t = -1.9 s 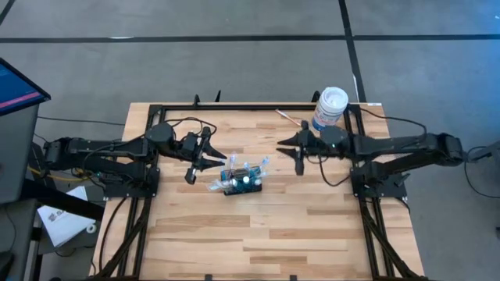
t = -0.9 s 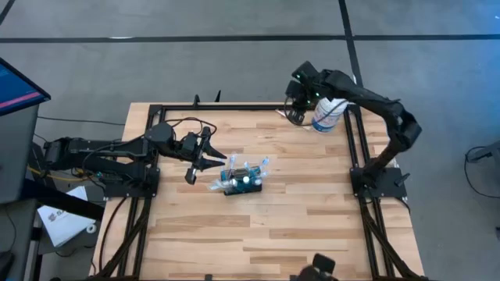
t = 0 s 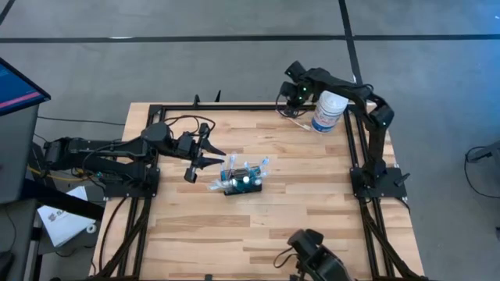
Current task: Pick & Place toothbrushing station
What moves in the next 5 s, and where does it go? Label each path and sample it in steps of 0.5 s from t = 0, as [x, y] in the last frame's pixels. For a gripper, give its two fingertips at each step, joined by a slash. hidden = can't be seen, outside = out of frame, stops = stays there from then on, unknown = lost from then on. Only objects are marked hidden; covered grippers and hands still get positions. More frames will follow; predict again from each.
wrapped pink toothbrush: [293, 119] [293, 119] [293, 119] [293, 119] [293, 119] [293, 119] [294, 119] [293, 119] [292, 117] [285, 109] [278, 106]
robot's left gripper: [226, 155]/[225, 161] [226, 155]/[225, 160] [226, 155]/[225, 160] [226, 155]/[225, 160] [226, 155]/[225, 160] [226, 155]/[225, 160] [226, 155]/[225, 160] [226, 155]/[225, 160] [226, 155]/[225, 160] [226, 155]/[225, 160] [229, 145]/[228, 151]
robot's right gripper: [289, 108]/[290, 105] [287, 113]/[288, 111] [285, 116]/[286, 113] [285, 116]/[286, 113] [287, 117]/[288, 114] [285, 120]/[286, 117] [288, 122]/[289, 120] [287, 121]/[287, 120] [285, 120]/[285, 119] [281, 106]/[281, 106] [275, 103]/[275, 103]

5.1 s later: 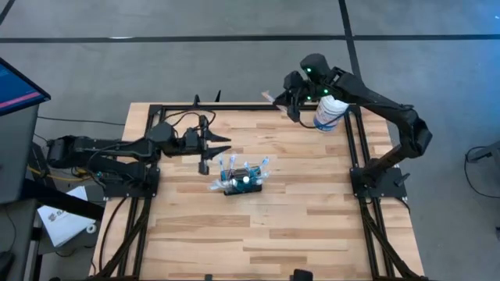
wrapped pink toothbrush: [277, 105] [274, 106] [270, 114] [267, 125] [264, 130] [259, 139] [254, 146] [252, 146] [250, 144] [242, 138] [233, 135]
robot's left gripper: [231, 141]/[231, 147] [248, 139]/[249, 144] [264, 142]/[263, 142] [266, 141]/[265, 140] [267, 146]/[265, 145] [267, 148]/[265, 148] [267, 153]/[265, 152] [263, 155]/[263, 154] [261, 151]/[261, 151] [253, 141]/[253, 141] [235, 127]/[235, 128]
robot's right gripper: [274, 103]/[274, 103] [271, 103]/[271, 103] [266, 107]/[266, 107] [261, 121]/[261, 121] [259, 125]/[259, 125] [256, 132]/[256, 132] [249, 143]/[249, 143] [248, 145]/[248, 145] [254, 147]/[252, 144] [264, 134]/[262, 130] [270, 130]/[270, 126]

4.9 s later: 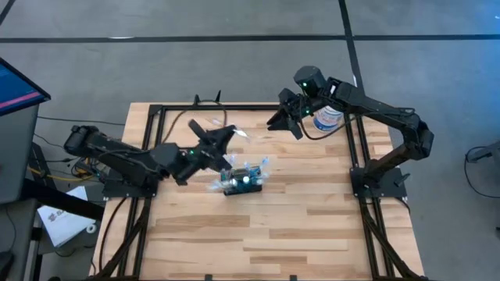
wrapped pink toothbrush: [231, 130] [238, 155] [239, 167] [245, 171] [252, 173] [254, 174] [257, 174] stops
robot's left gripper: [236, 127]/[237, 127] [242, 149]/[242, 150] [243, 161]/[243, 162] [252, 168]/[252, 169] [256, 172]/[256, 172] [262, 169]/[262, 169] stops
robot's right gripper: [268, 129]/[267, 125] [283, 133]/[283, 128] [308, 138]/[308, 133] [316, 145]/[316, 140] [316, 152]/[316, 147] [318, 156]/[318, 151] [315, 160]/[314, 155] stops

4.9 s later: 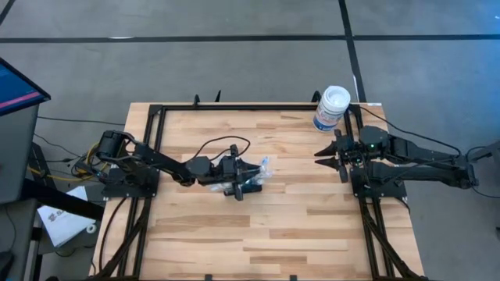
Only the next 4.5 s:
robot's left gripper: [262, 168]/[263, 170] [262, 169]/[263, 171] [260, 167]/[261, 170] [258, 167]/[258, 172] [257, 171]/[258, 179] [256, 165]/[257, 173] [251, 160]/[252, 168] [221, 150]/[223, 158] [212, 150]/[213, 157] [206, 153]/[207, 160]

